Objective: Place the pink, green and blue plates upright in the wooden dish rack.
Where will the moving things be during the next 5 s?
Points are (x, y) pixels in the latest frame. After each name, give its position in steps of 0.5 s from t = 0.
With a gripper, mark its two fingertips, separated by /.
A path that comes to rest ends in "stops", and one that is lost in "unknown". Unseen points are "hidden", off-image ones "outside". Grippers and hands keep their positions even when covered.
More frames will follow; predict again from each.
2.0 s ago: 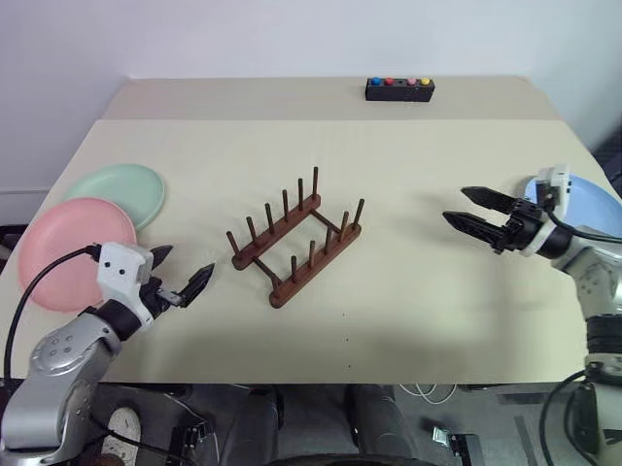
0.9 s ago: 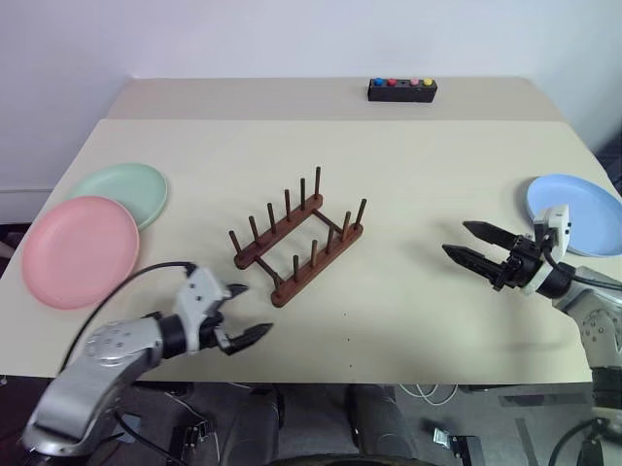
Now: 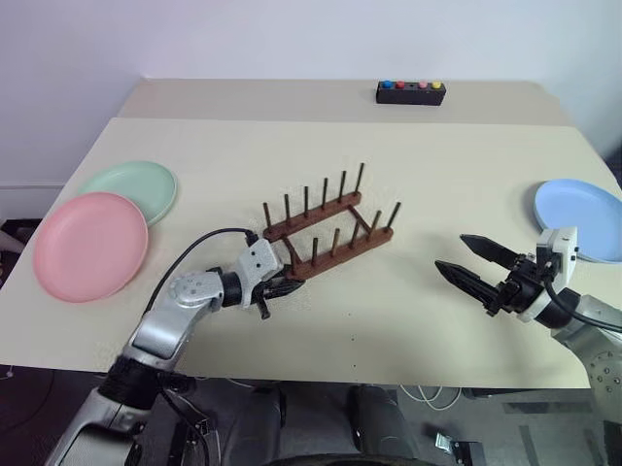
wooden dish rack: (329, 225) (394, 228) (398, 224) (398, 224) (398, 217) (398, 209) (399, 207) (399, 207) (401, 202) stops
left gripper: (294, 269)/(305, 281) (337, 249)/(344, 268) (339, 238)/(341, 266) (309, 253)/(314, 271) (323, 253)/(332, 268) (332, 239)/(344, 250) (323, 247)/(334, 260) (338, 247)/(350, 260) (338, 237)/(350, 250) (320, 239)/(331, 251) (294, 230)/(311, 244)
right gripper: (434, 261)/(460, 236) (450, 282)/(480, 260) (458, 286)/(491, 265) (453, 287)/(459, 282) (445, 271)/(449, 266) (438, 249)/(442, 246) (439, 247)/(443, 243) (439, 245)/(442, 241) (437, 246)/(441, 242) (437, 253)/(441, 249) (436, 255)/(439, 251)

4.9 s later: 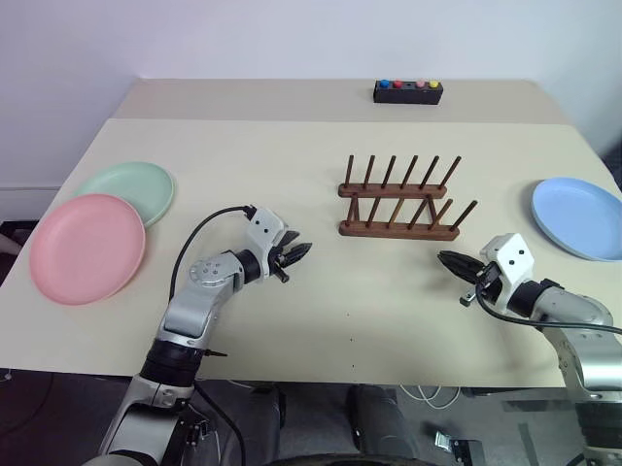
pink plate: (87, 249) (87, 249) (87, 249) (87, 249) (83, 250) (89, 239) (135, 194) (191, 141) (242, 137) (294, 132) (297, 133)
left gripper: (300, 233)/(312, 244) (251, 214)/(286, 236) (133, 194)/(174, 204) (29, 255)/(50, 230) (32, 278)/(44, 255) (57, 271)/(60, 265) (81, 212)/(86, 207) (121, 145)/(127, 141) (171, 137)/(178, 134) (221, 130)/(229, 127) (226, 130)/(233, 127)
right gripper: (437, 255)/(440, 251) (424, 257)/(427, 252) (392, 271)/(394, 266) (374, 269)/(375, 264) (370, 267)/(370, 261) (367, 264)/(368, 258) (361, 249)/(362, 245) (344, 225)/(345, 221) (319, 227)/(319, 205) (294, 229)/(292, 188) (296, 212)/(293, 205)

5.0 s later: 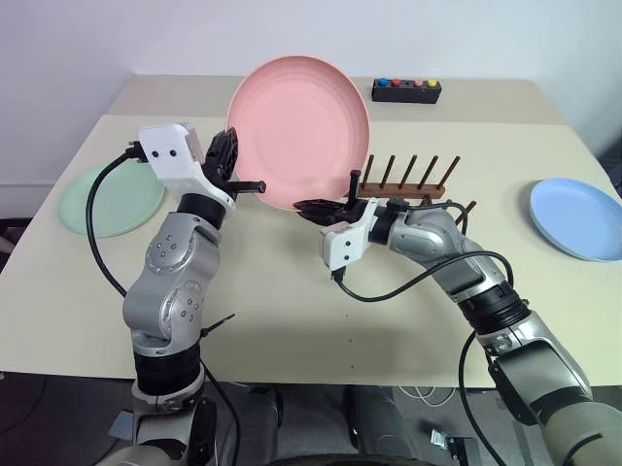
pink plate: (297, 133) (301, 126) (334, 86) (476, 44) (471, 108) (467, 125) (470, 137) (468, 163) (469, 169) stops
left gripper: (226, 130)/(233, 127) (198, 102)/(228, 90) (100, 102)/(143, 78) (230, 219)/(264, 217) (246, 216)/(280, 217) (265, 230)/(297, 248) (290, 249)/(319, 279) (298, 252)/(326, 286) (296, 252)/(325, 284) (205, 214)/(244, 225) (71, 215)/(93, 197)
right gripper: (296, 212)/(293, 205) (298, 206)/(295, 199) (323, 174)/(320, 167) (466, 66)/(488, 63) (475, 109)/(493, 109) (476, 118)/(490, 119) (487, 125)/(498, 127) (492, 130)/(504, 133) (527, 108)/(540, 113) (445, 140)/(455, 126) (350, 197)/(356, 168)

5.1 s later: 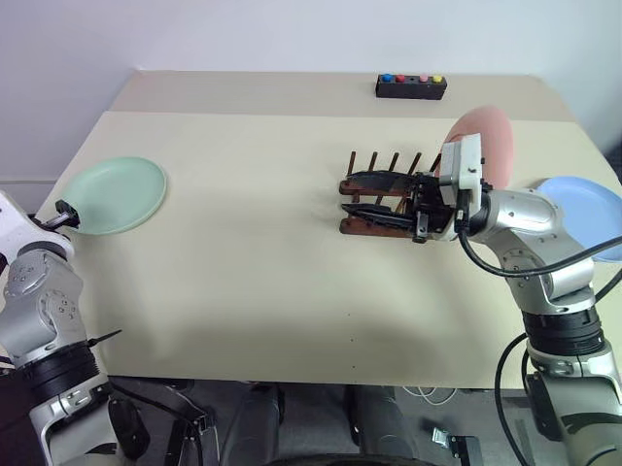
green plate: (111, 198) (108, 197) (120, 197) (138, 189) (145, 187) (143, 188) (148, 181) (189, 138) (294, 108) (323, 110) (325, 111)
left gripper: (47, 223)/(60, 201) (72, 228)/(84, 212) (64, 223)/(68, 219) (143, 129)/(150, 124) (68, 195)/(81, 177) (91, 217)/(103, 199) (99, 206)/(103, 202) (128, 156)/(133, 152) (221, 105)/(229, 101) (249, 98)/(257, 95) (238, 96)/(270, 91)
right gripper: (340, 206)/(346, 177) (335, 224)/(339, 196) (337, 224)/(342, 197) (321, 206)/(326, 179) (319, 209)/(324, 183) (321, 214)/(326, 188) (323, 217)/(328, 190) (321, 211)/(325, 186) (310, 192)/(313, 168) (313, 195)/(313, 176) (316, 191)/(314, 180)

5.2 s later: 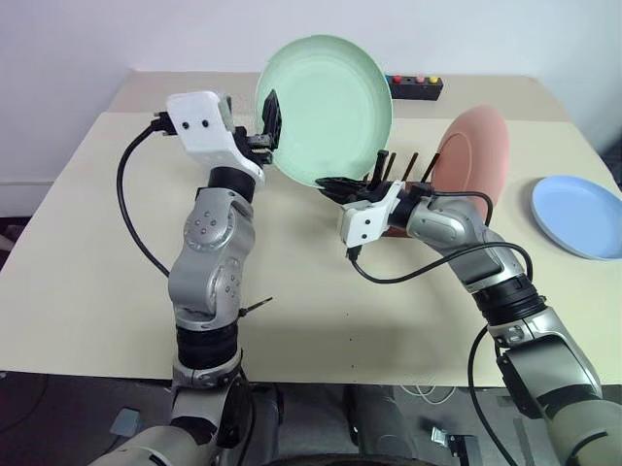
green plate: (324, 112) (347, 75) (400, 73) (431, 107) (429, 118) (426, 133) (420, 155) (418, 157) (417, 161) stops
left gripper: (229, 96)/(273, 89) (129, 88)/(181, 67) (236, 194)/(274, 210) (296, 227)/(326, 261) (298, 228)/(328, 262) (299, 229)/(330, 262) (299, 229)/(330, 262) (304, 232)/(335, 265) (305, 232)/(336, 265) (307, 233)/(337, 266) (310, 235)/(339, 269)
right gripper: (318, 188)/(315, 181) (335, 151)/(337, 144) (399, 111)/(418, 105) (436, 111)/(460, 111) (435, 114)/(457, 115) (430, 118)/(452, 117) (418, 127)/(444, 114) (413, 140)/(442, 118) (409, 156)/(440, 131) (420, 166)/(454, 135) (484, 164)/(523, 129)

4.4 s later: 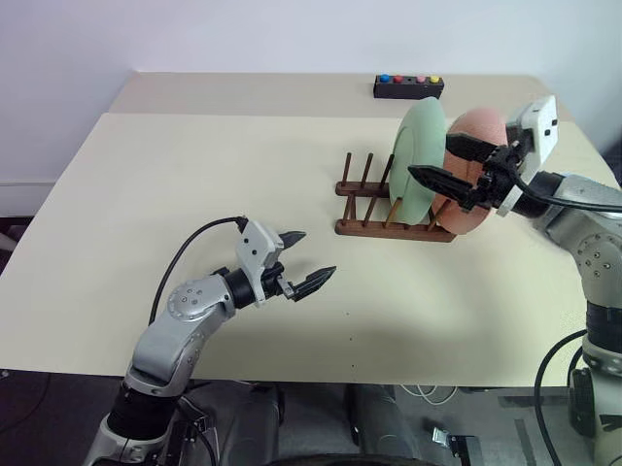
pink plate: (469, 172) (469, 173) (469, 174) (465, 173) (465, 173) (463, 172) (455, 170) stops
green plate: (417, 161) (418, 165) (419, 169) (414, 170) (414, 170) (412, 170) stops
blue plate: (585, 218) (585, 218) (585, 218) (585, 218) (585, 218) (595, 186) (614, 78) hidden (349, 78) (355, 96) (364, 119)
left gripper: (306, 233)/(336, 266) (310, 234)/(339, 268) (313, 236)/(342, 270) (313, 236)/(341, 270) (310, 236)/(340, 269) (309, 236)/(338, 269) (301, 232)/(329, 266) (286, 223)/(316, 255) (264, 219)/(294, 248) (255, 218)/(286, 246) (254, 218)/(286, 246)
right gripper: (407, 167)/(440, 136) (471, 164)/(510, 130) (535, 162)/(579, 124) (551, 205)/(584, 174) (547, 227)/(565, 203) (556, 204)/(565, 195) (567, 99)/(577, 93) (471, 11)/(490, 11) (382, 63)/(405, 66) (351, 94)/(373, 97) (358, 108)/(378, 111)

